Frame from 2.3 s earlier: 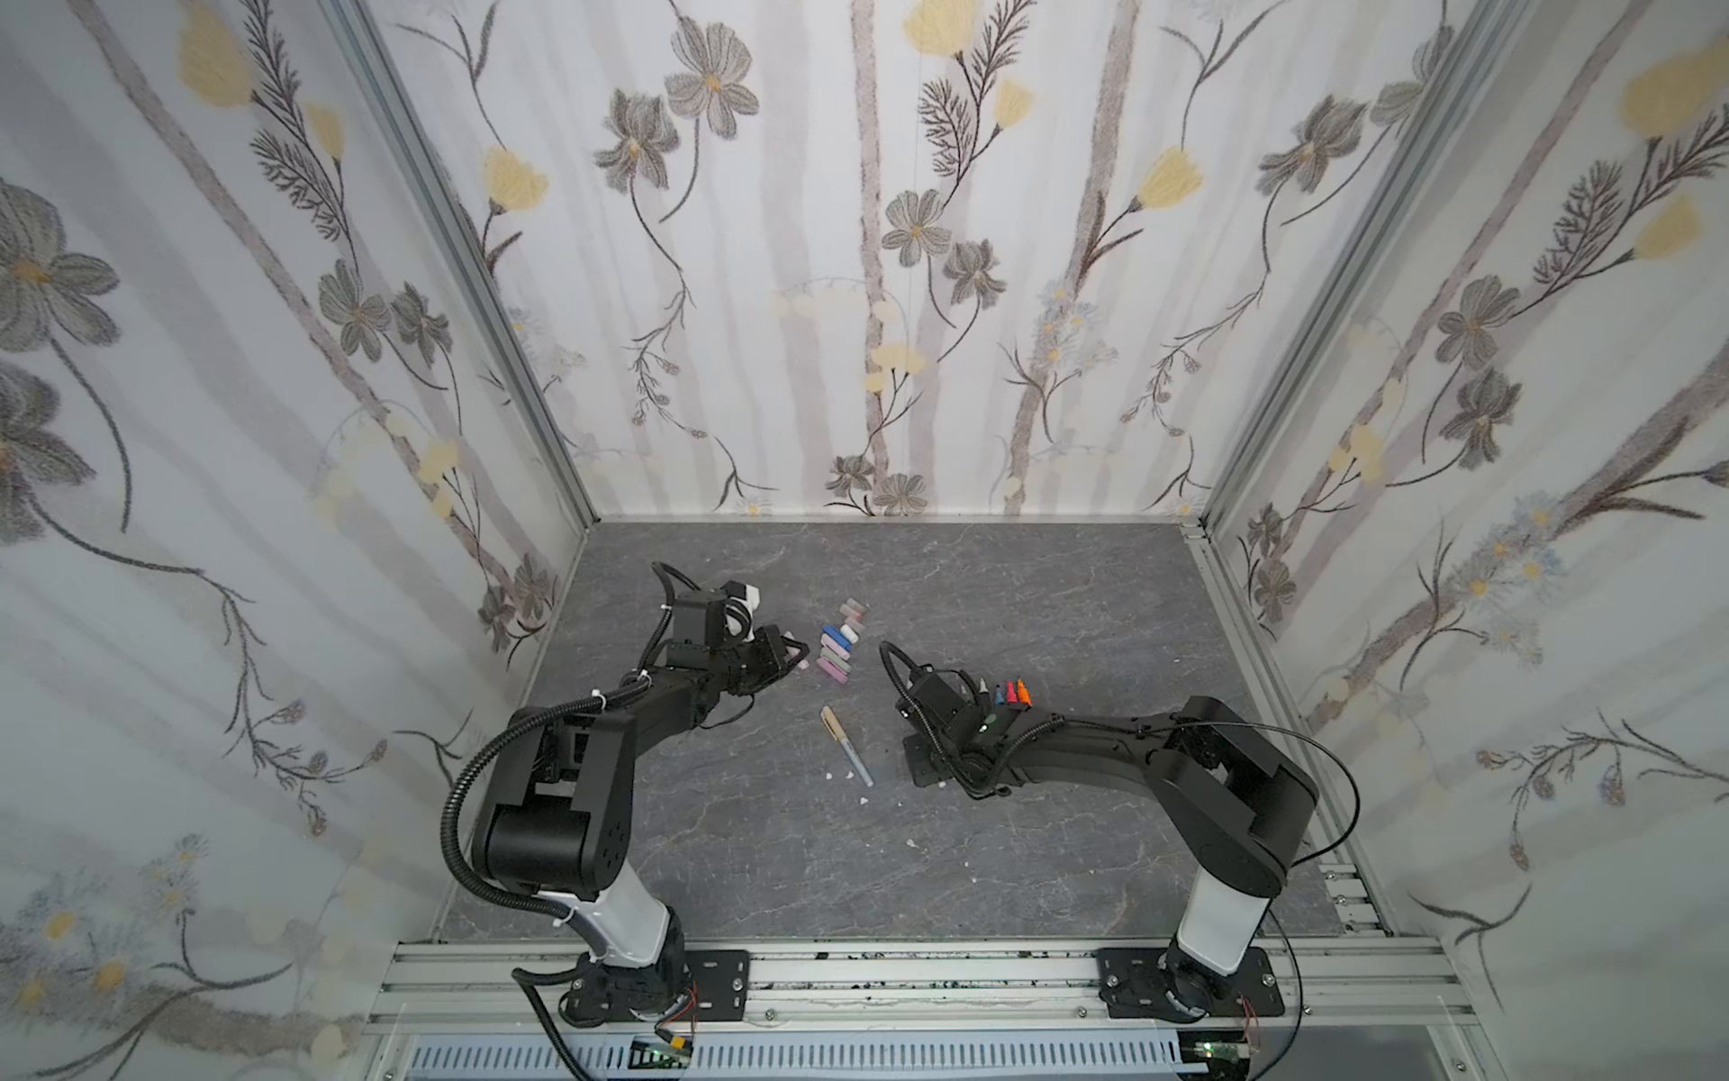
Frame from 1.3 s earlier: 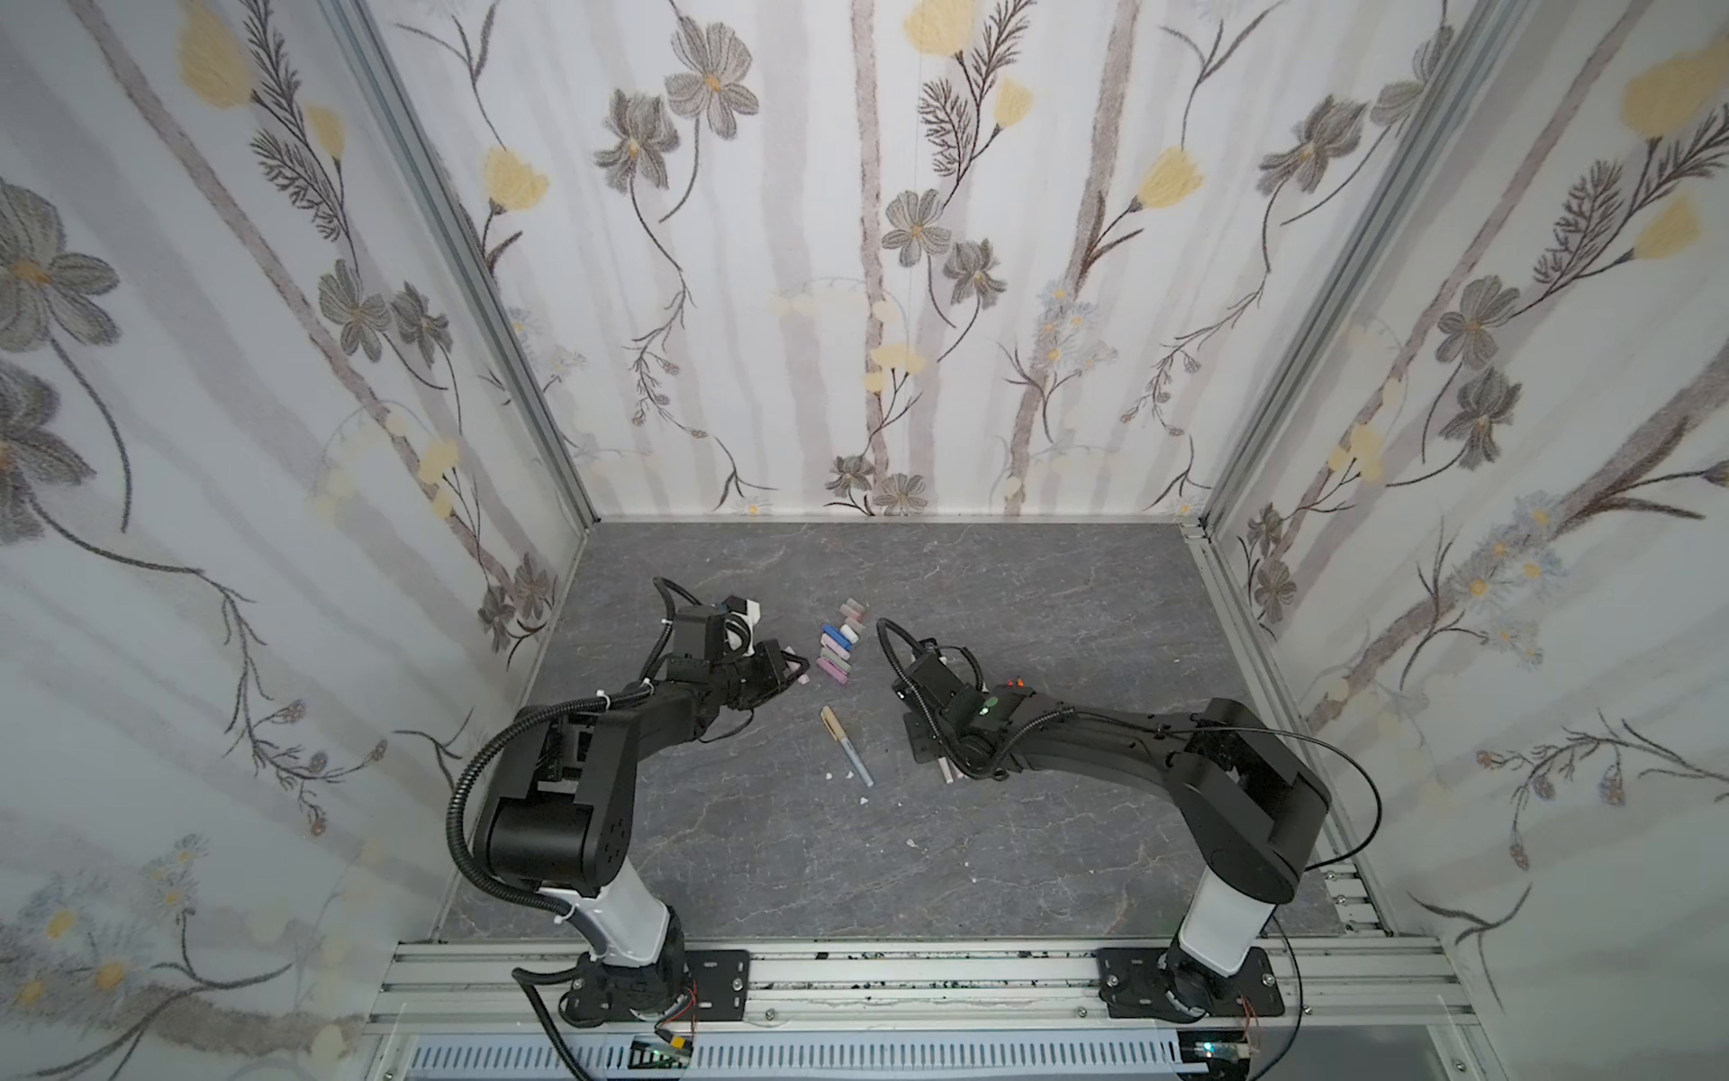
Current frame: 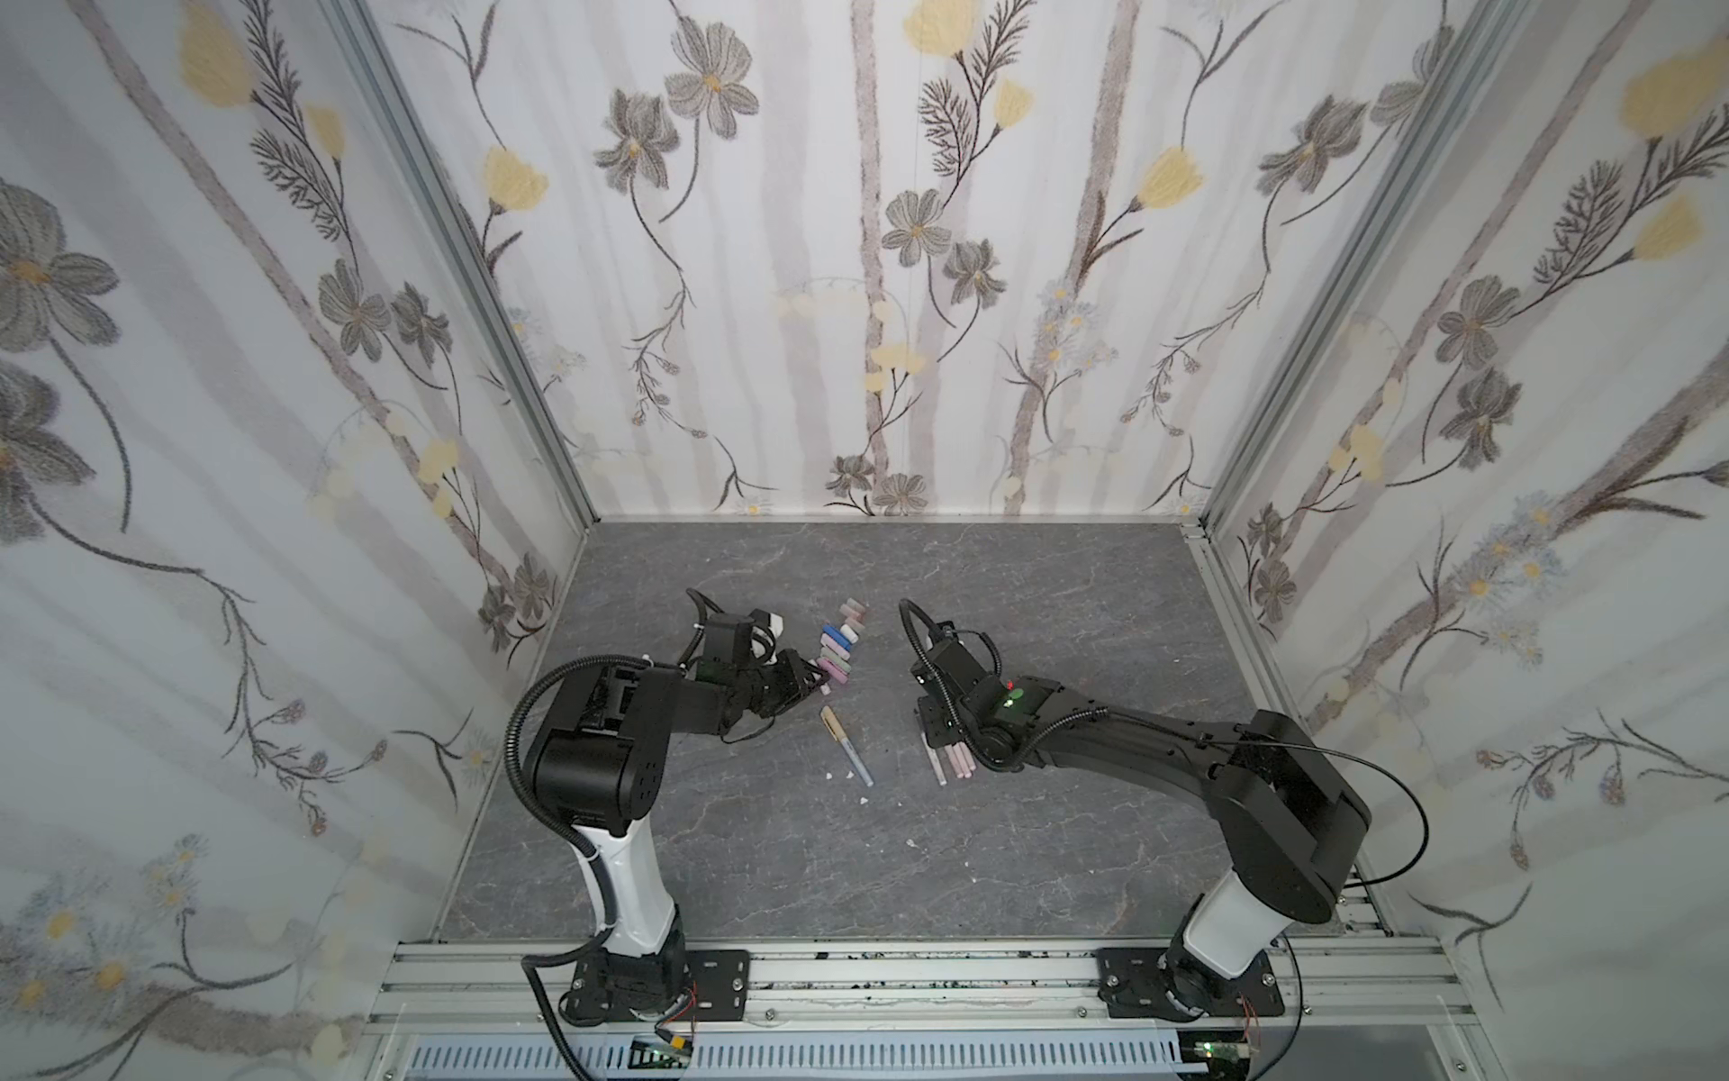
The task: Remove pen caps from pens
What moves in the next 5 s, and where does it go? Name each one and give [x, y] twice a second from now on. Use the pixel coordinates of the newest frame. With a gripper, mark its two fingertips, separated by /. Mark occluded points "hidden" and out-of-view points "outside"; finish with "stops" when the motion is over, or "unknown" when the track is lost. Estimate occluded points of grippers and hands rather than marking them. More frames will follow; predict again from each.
tan pen cap: [832, 722] [832, 722] [832, 722] [832, 722] [832, 722] hidden hidden [847, 708] [866, 683] stops
gray-blue pen body: [851, 754] [851, 754] [851, 754] [851, 754] [851, 754] hidden hidden hidden [884, 712] stops
robot's left gripper: [823, 680]/[828, 676] [822, 680]/[830, 674] [819, 669]/[829, 661] [802, 668]/[812, 661] [781, 679]/[791, 672] [778, 677]/[789, 669] [779, 677]/[790, 669] [794, 674]/[805, 667] [837, 685]/[847, 677] [863, 682]/[873, 675] [872, 677]/[875, 675]
robot's right gripper: [937, 700]/[947, 698] [937, 701]/[947, 699] [932, 707]/[942, 704] [901, 716]/[912, 711] [845, 735]/[858, 726] [834, 749]/[846, 740] [843, 748]/[849, 744] [868, 730]/[870, 730] [880, 707]/[882, 706] stops

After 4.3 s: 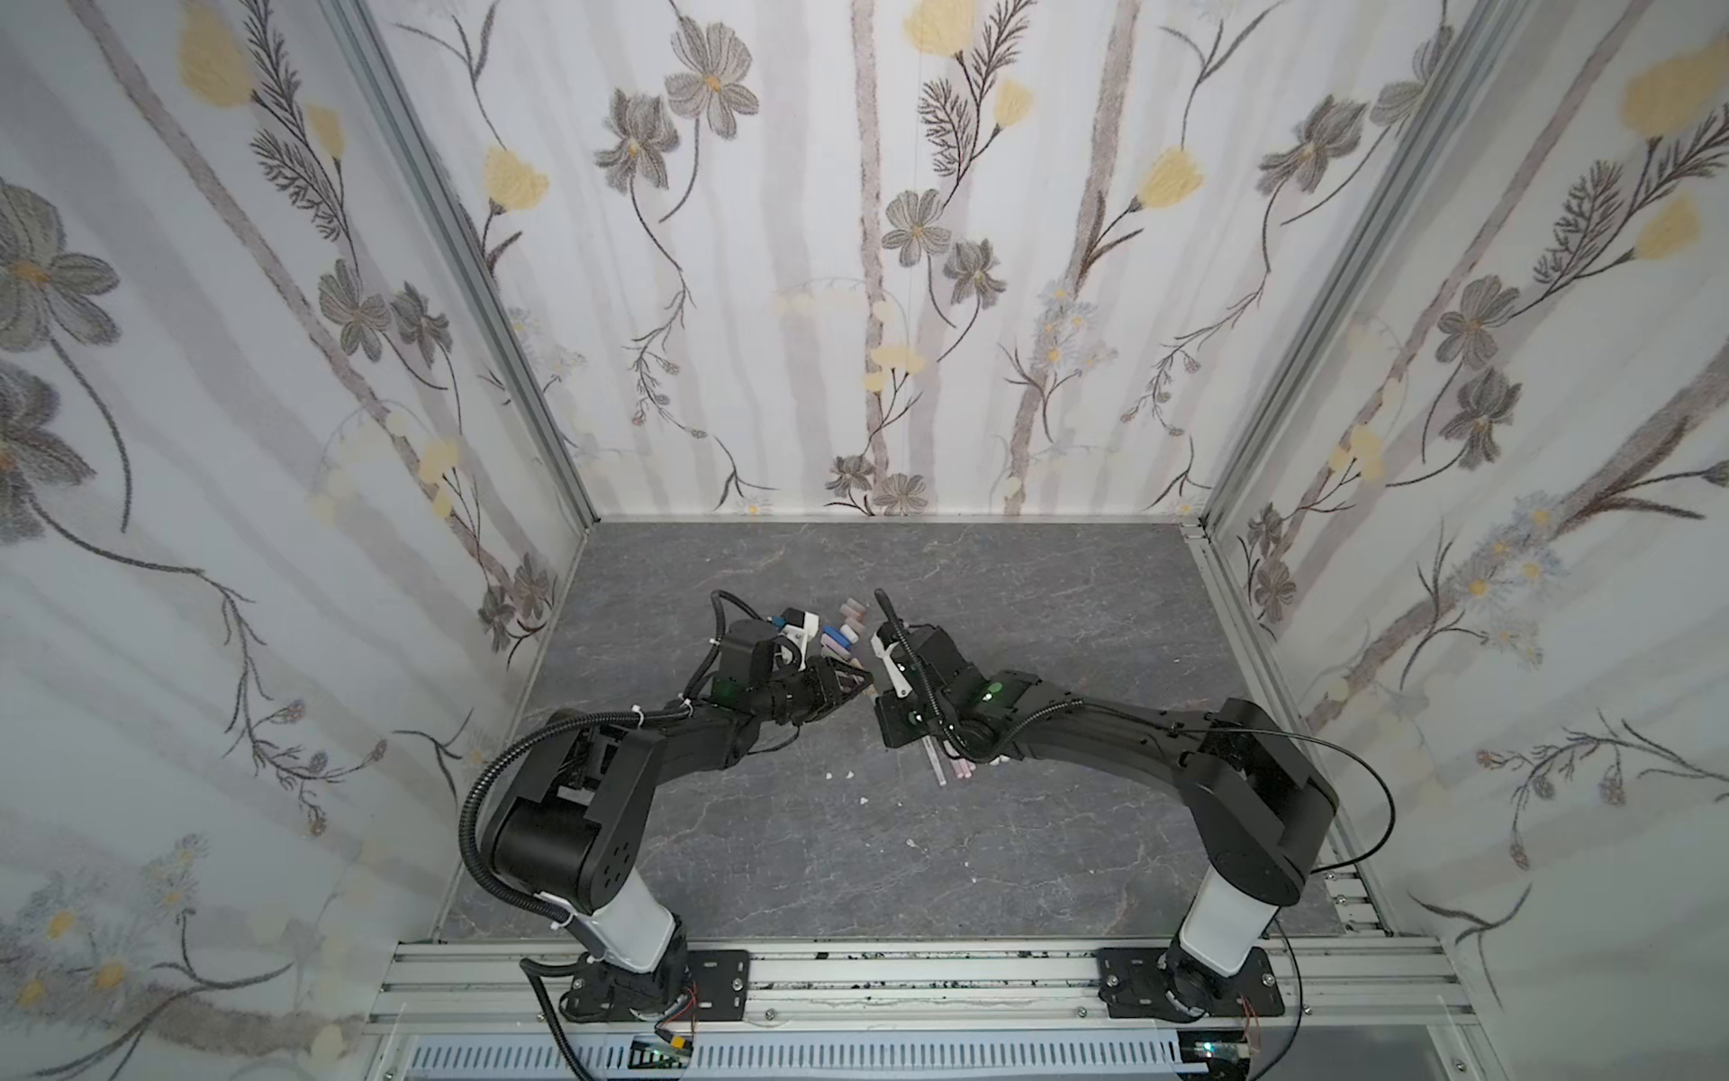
tan pen cap: [867, 681] [869, 678] [870, 675] [868, 673] [870, 669] [875, 657] [848, 613] [800, 656] [788, 681] [786, 695] [800, 696]
gray-blue pen body: [886, 711] [888, 709] [889, 708] [886, 705] [887, 705] [894, 703] [891, 746] hidden hidden hidden hidden
robot's left gripper: [861, 685]/[870, 678] [869, 678]/[875, 673] [874, 674]/[875, 673] [874, 672]/[876, 671] [874, 665]/[875, 664] [879, 658]/[880, 657] [849, 617]/[851, 616] [794, 665]/[795, 664] [791, 682]/[793, 681] [791, 701]/[793, 700] [803, 708]/[804, 706]
robot's right gripper: [879, 705]/[880, 704] [877, 703]/[879, 703] [877, 704]/[881, 702] [871, 701]/[879, 698] [874, 698]/[876, 697] [880, 698]/[882, 697] [888, 750]/[890, 749] [904, 743]/[906, 742] [911, 737]/[914, 737] [914, 735]/[924, 732] [916, 707]/[927, 705]

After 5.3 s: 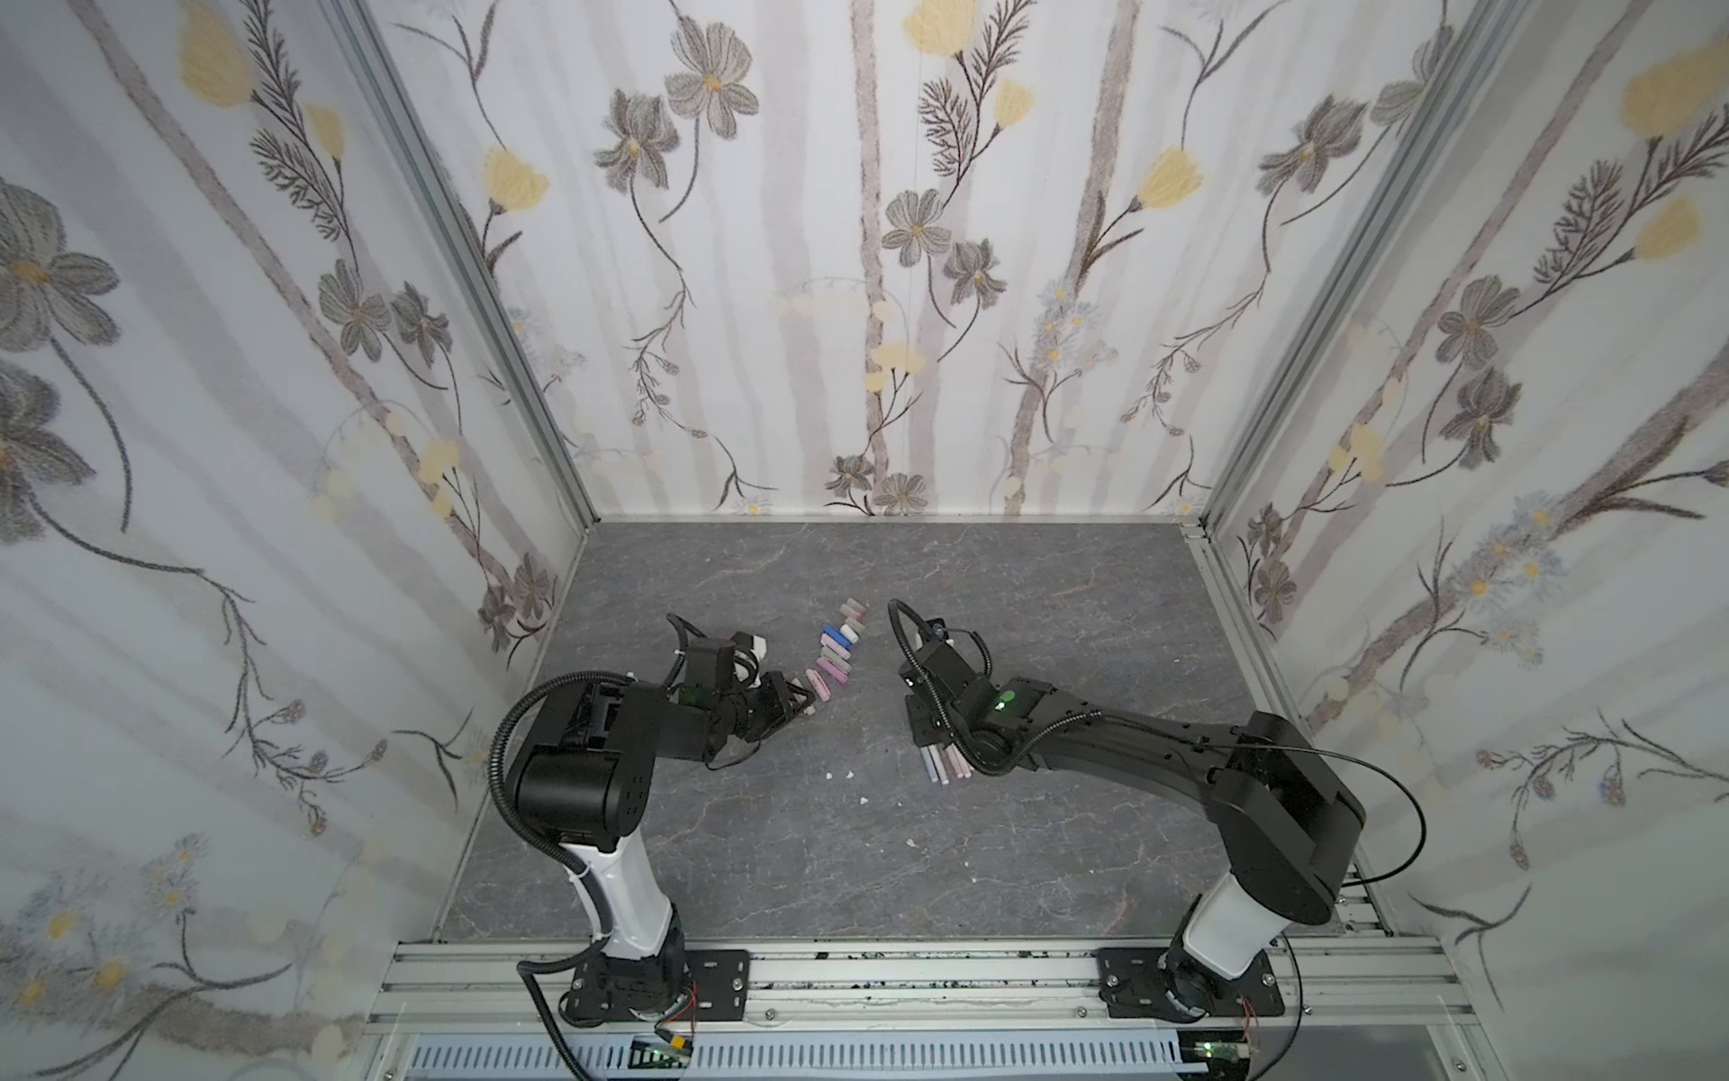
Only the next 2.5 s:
robot's left gripper: [810, 701]/[814, 698] [812, 694]/[821, 687] [777, 647]/[813, 627] [671, 661]/[733, 643] [647, 668]/[712, 653] [648, 663]/[712, 650]
robot's right gripper: [923, 699]/[934, 696] [933, 700]/[945, 697] [952, 670]/[1000, 663] [1109, 630]/[1179, 648] [1157, 679]/[1223, 705] [1140, 647]/[1205, 663]

